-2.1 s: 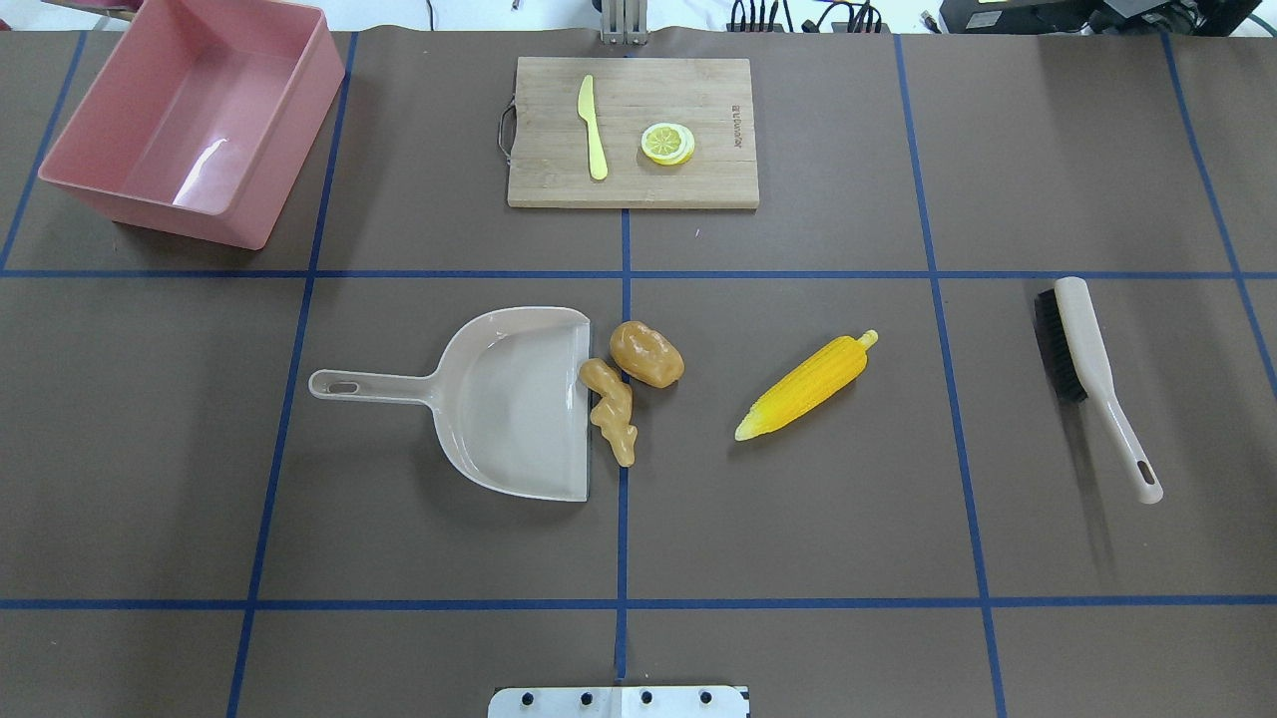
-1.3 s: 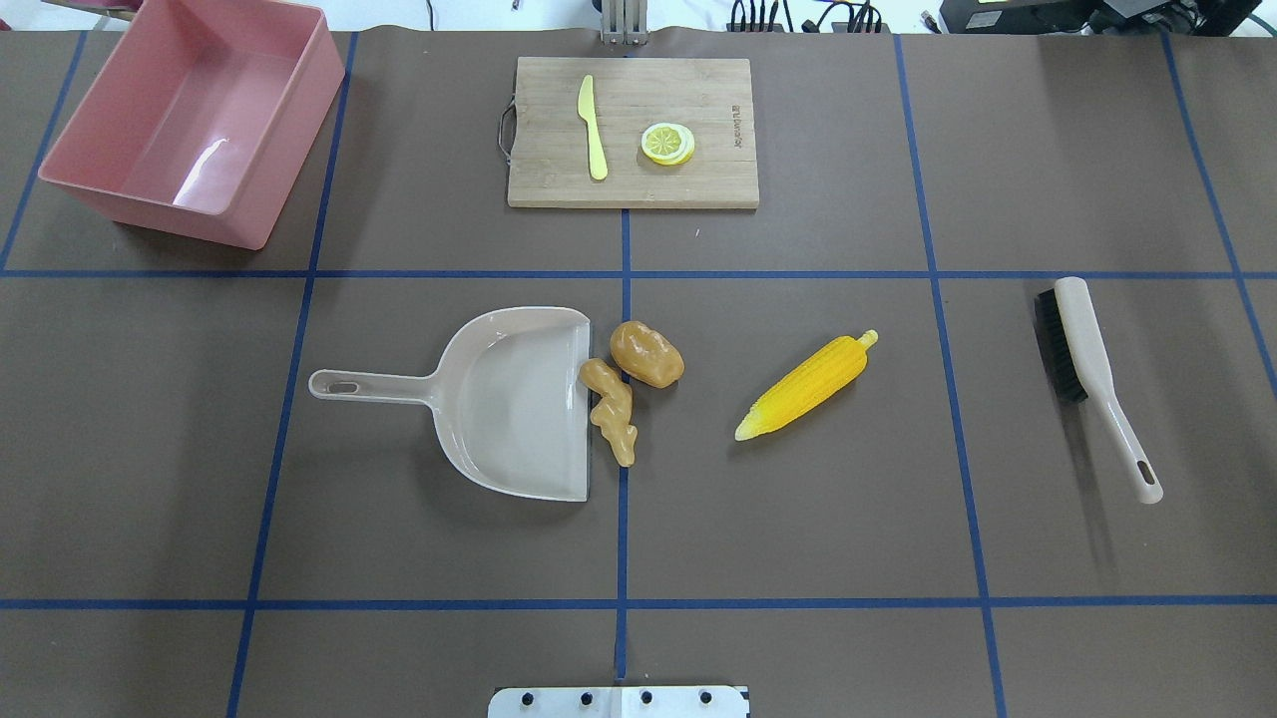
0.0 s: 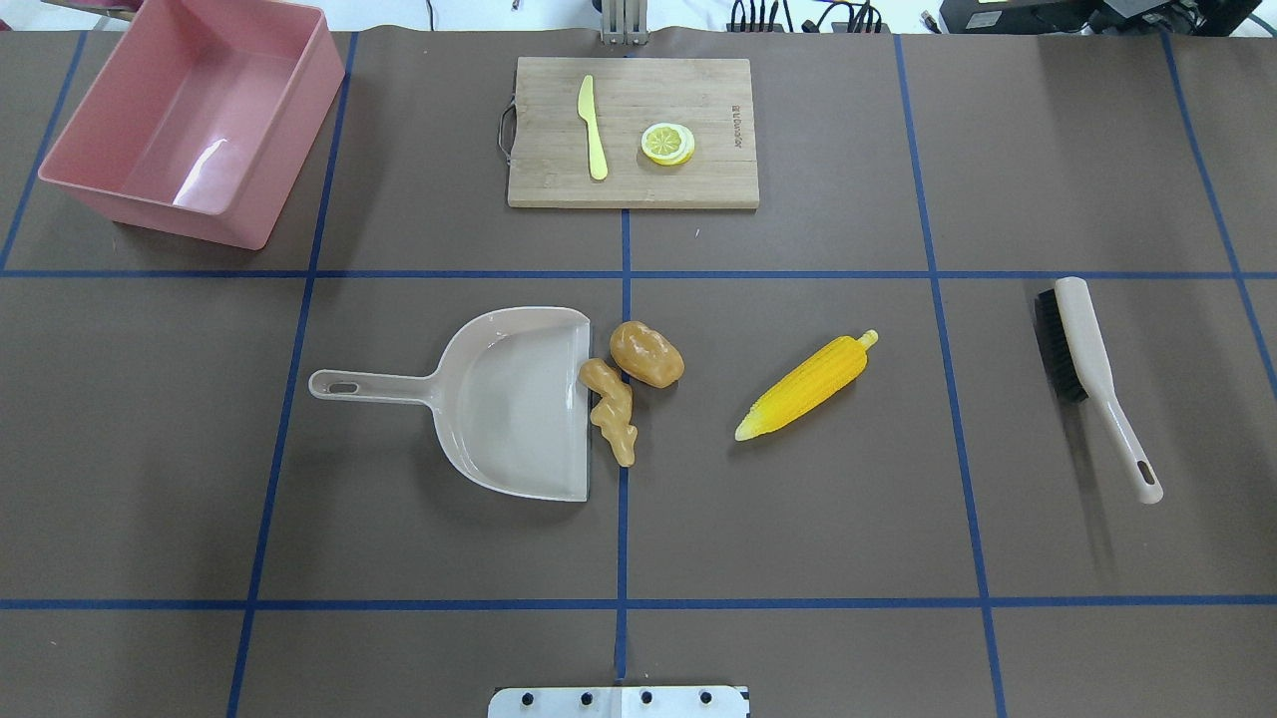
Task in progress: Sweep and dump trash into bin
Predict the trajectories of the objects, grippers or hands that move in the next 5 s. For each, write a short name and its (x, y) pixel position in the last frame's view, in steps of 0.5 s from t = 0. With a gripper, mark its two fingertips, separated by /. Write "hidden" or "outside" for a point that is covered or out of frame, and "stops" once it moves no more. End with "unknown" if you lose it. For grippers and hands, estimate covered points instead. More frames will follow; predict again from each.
white brush with black bristles: (1089, 371) (1089, 371) (1089, 371) (1089, 371) (1089, 371) (1089, 371) (1089, 371) (1089, 371) (1087, 359) (1079, 325) (1064, 298)
robot's left gripper: outside (36, 273)/(65, 349) (214, 313)/(225, 392) (278, 322)/(285, 400) (300, 343)/(305, 418) (356, 358)/(359, 432) (389, 370)/(390, 444) (394, 370)/(394, 443) (389, 364)/(387, 436) (381, 353)/(379, 425) (369, 352)/(367, 424)
robot's right gripper: outside outside (1210, 351)/outside (1133, 400)/(1208, 394) (1084, 409)/(1157, 403) (1067, 434)/(1139, 428) (1082, 451)/(1142, 448) (1099, 468)/(1148, 465) (1094, 471)/(1129, 468) (1111, 444)/(1132, 443) (1069, 401)/(1090, 399)

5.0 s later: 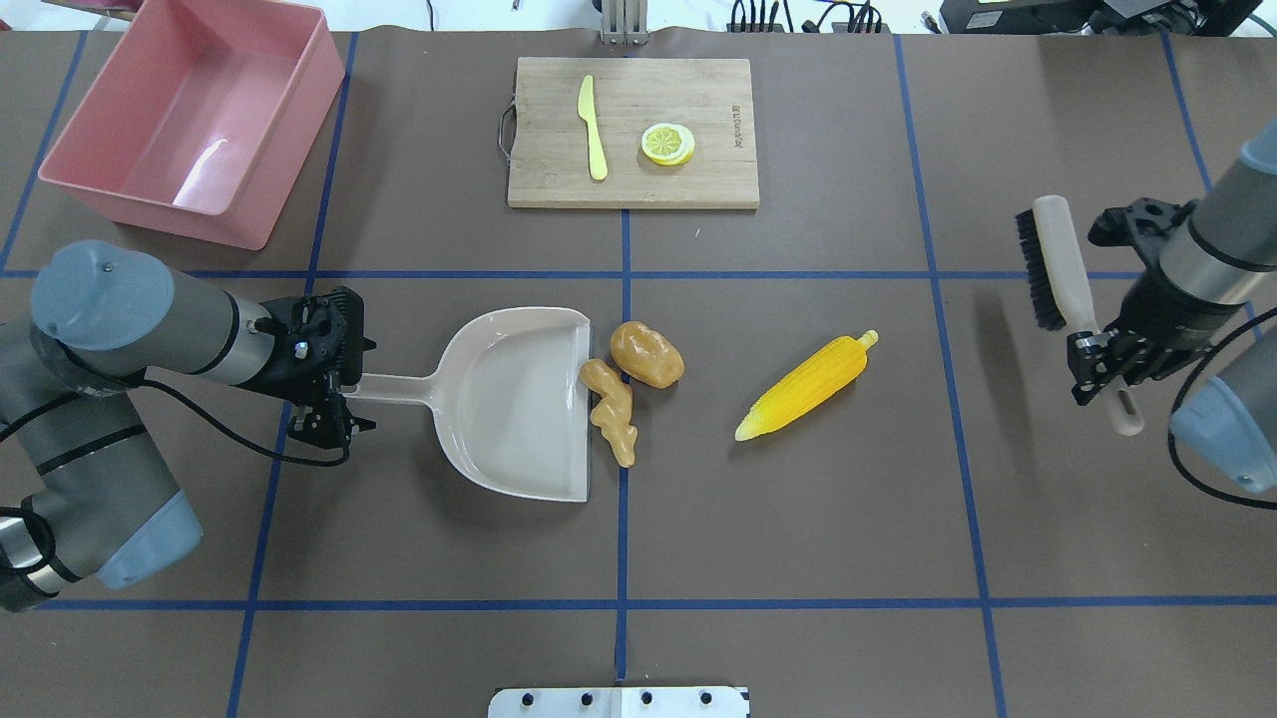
white brush with black bristles: (1072, 295) (994, 320) (939, 350) (886, 381) (832, 372) (777, 346) (750, 330) (774, 328) (788, 400) (808, 431) (772, 423)
yellow corn cob: (806, 385) (806, 385) (806, 385) (790, 392) (757, 399) (731, 395) (711, 389) stops
robot's right gripper: (1078, 404)/(1100, 403) (1004, 420)/(1026, 416) (955, 449)/(976, 445) (895, 483)/(917, 480) (841, 474)/(863, 471) (772, 440)/(793, 439) (710, 414)/(732, 416) (750, 388)/(773, 392) (775, 516)/(800, 516) (815, 537)/(840, 535) (792, 539)/(816, 537)

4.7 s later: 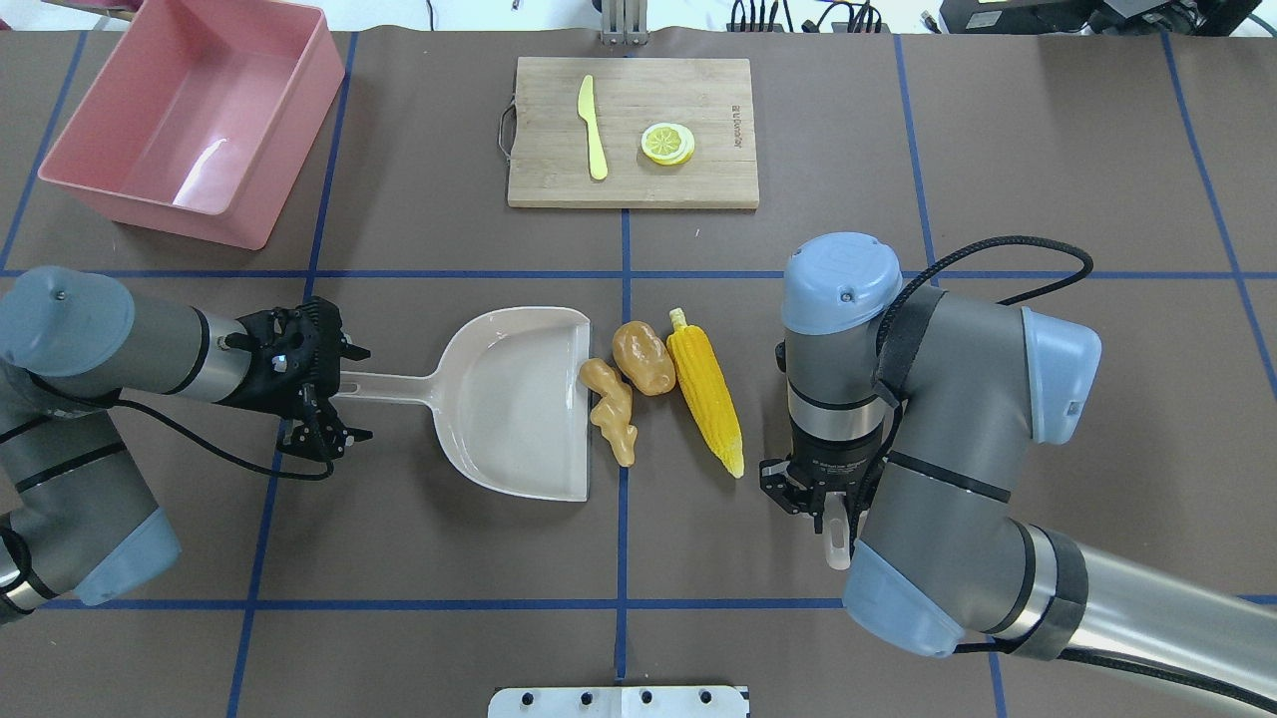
white dustpan: (499, 401) (499, 401) (499, 401) (499, 401) (499, 401) (499, 401) (499, 401) (499, 398) (500, 383) (495, 385) (326, 303)
white brush with black bristles: (814, 427) (751, 422) (690, 417) (629, 415) (578, 415) (550, 408) (586, 379) (707, 329) (805, 318) (861, 310) (960, 320)
yellow corn cob: (704, 391) (701, 391) (656, 390) (606, 388) (559, 388) (538, 389) (545, 388) (548, 383) (542, 367) (539, 369) (361, 285)
brown potato: (642, 357) (642, 357) (611, 351) (564, 347) (524, 351) (508, 355) (506, 355) (504, 352) (500, 339) (495, 341) (308, 267)
tan ginger root: (611, 411) (611, 411) (592, 416) (563, 426) (515, 431) (487, 429) (487, 430) (487, 430) (488, 415) (483, 419) (312, 344)
robot's left gripper: (364, 361)/(365, 434) (364, 362)/(366, 435) (363, 362)/(365, 435) (364, 363)/(366, 436) (363, 364)/(366, 436) (363, 365)/(366, 437) (370, 371)/(373, 432) (377, 397)/(378, 411) (377, 403)/(377, 405) (371, 404)/(371, 406) (272, 366)/(272, 368)
robot's right gripper: (818, 531)/(842, 530) (774, 543)/(797, 541) (701, 527)/(724, 525) (634, 515)/(657, 515) (562, 522)/(585, 523) (509, 515)/(532, 517) (536, 485)/(561, 489) (697, 441)/(723, 443) (795, 433)/(820, 432) (861, 422)/(885, 420) (954, 413)/(979, 409)

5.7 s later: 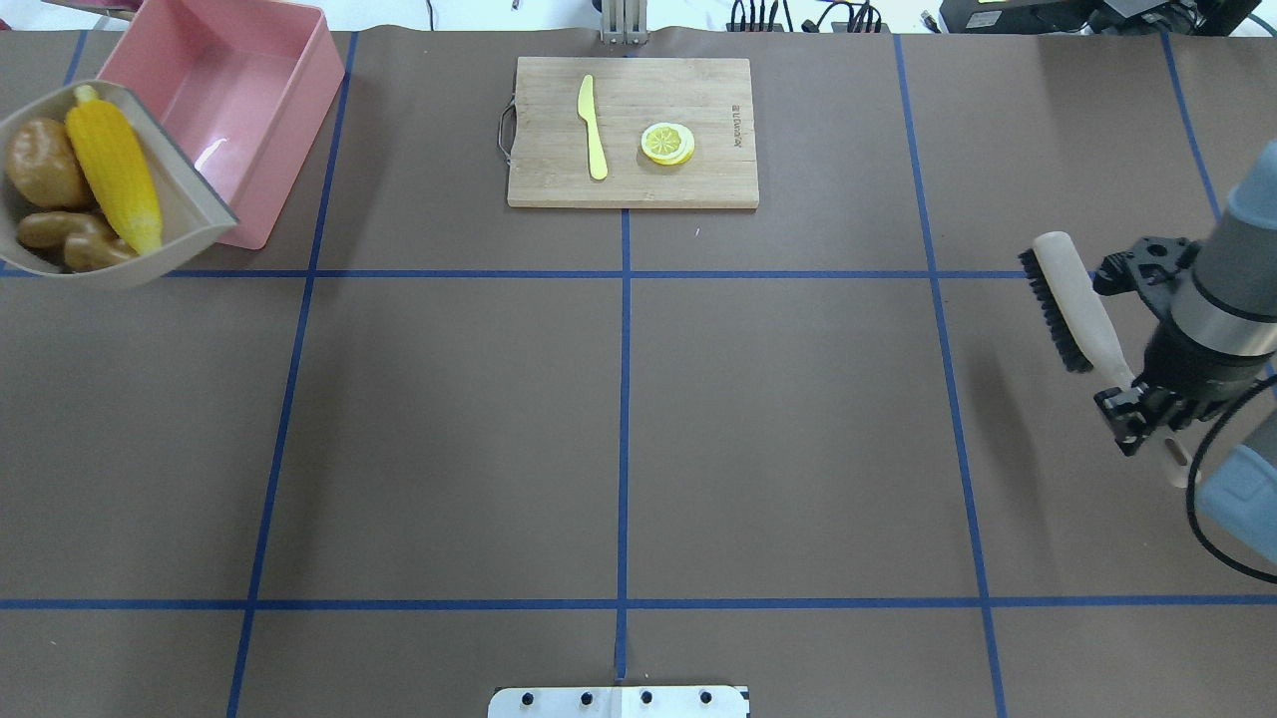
white dustpan: (92, 189) (39, 193) (44, 149) (65, 96) (80, 98) (60, 100) (43, 109) (40, 109) (54, 63) (139, 81) (287, 178)
white brush with black bristles: (1093, 335) (1136, 372) (1131, 381) (1121, 383) (1110, 383) (1097, 387) stops
yellow corn cob: (114, 168) (31, 168) (34, 115) (129, 69) (223, 59) (245, 58) stops
brown potato: (48, 164) hidden hidden (50, 40) (155, 90) (196, 108) stops
tan ginger root: (74, 239) (14, 230) (11, 168) (76, 103) (135, 104) (115, 106) (89, 113) (154, 147) (207, 170) stops
robot's left gripper: outside outside outside outside outside outside outside outside outside outside (234, 68)/(234, 71)
robot's right gripper: (1114, 450)/(1138, 444) (1168, 485)/(1190, 481) (1156, 486)/(1177, 481) (1145, 484)/(1166, 480) (1137, 484)/(1157, 479) (1125, 481)/(1148, 477) (1102, 475)/(1164, 462) (1096, 418)/(1167, 406) (1073, 356)/(1148, 354) (1181, 268)/(1266, 279) (1275, 255)/outside

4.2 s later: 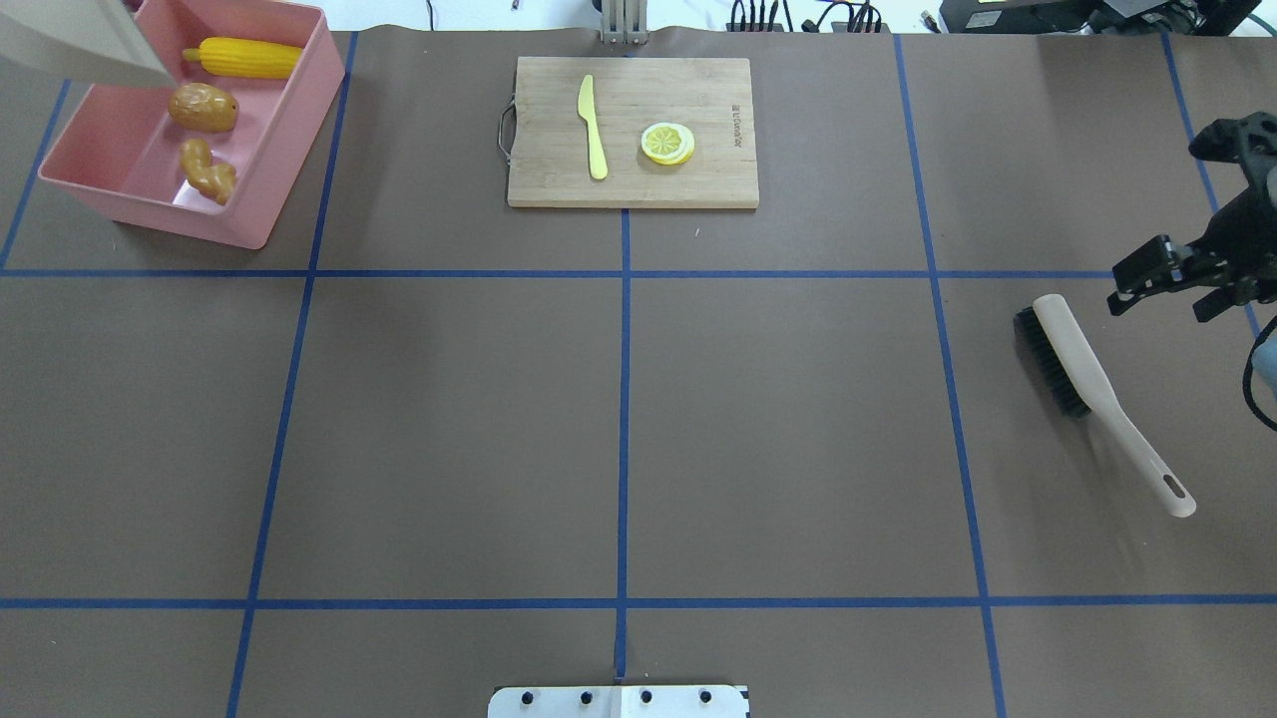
white dustpan: (64, 32) (211, 129) (359, 225) (506, 322) (510, 371) (496, 413) (488, 420) stops
robot's left gripper: outside outside (311, 185)/(311, 187) (375, 319)/(375, 321) (367, 364)/(367, 366) (357, 400)/(356, 402) (355, 406)/(354, 412) (357, 402)/(355, 421) (338, 359)/(331, 436) (170, 299)/(199, 374) outside/(2, 347)
robot's right gripper: (1110, 313)/(1190, 319) (1238, 248)/outside outside outside outside outside outside stops

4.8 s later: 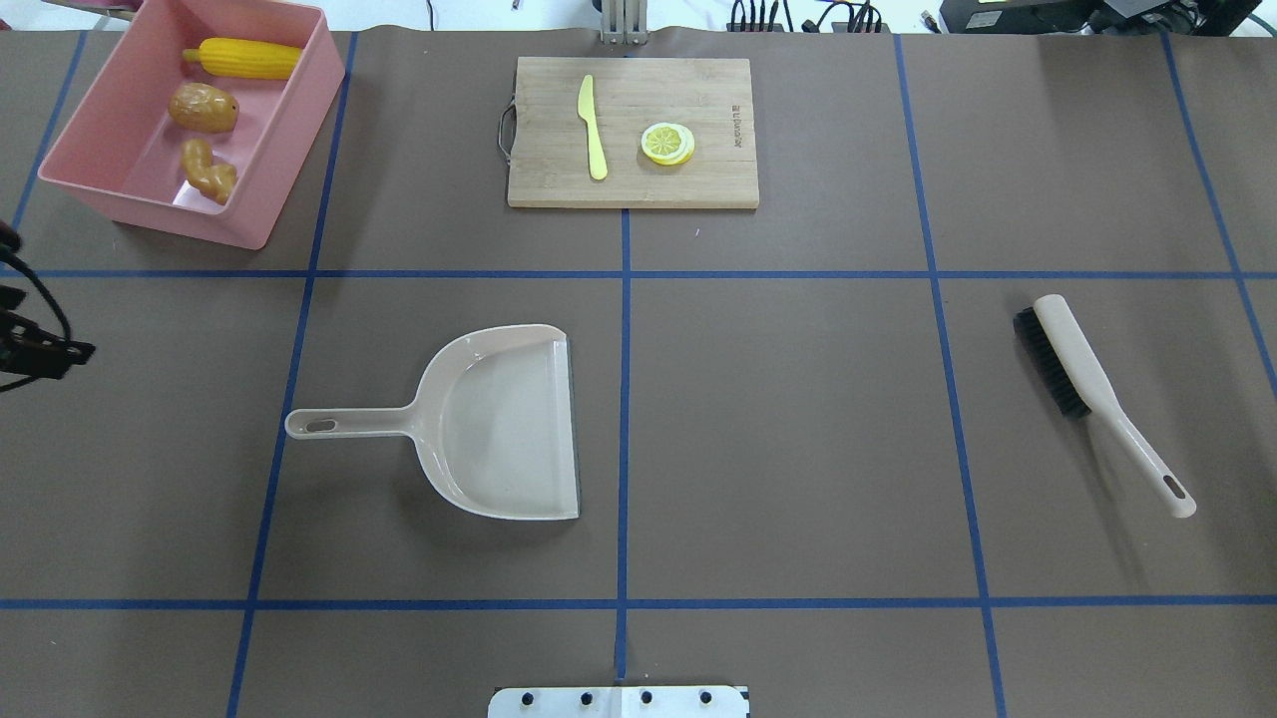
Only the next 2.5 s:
robot's left gripper: (25, 300)/(88, 353) outside outside outside outside outside

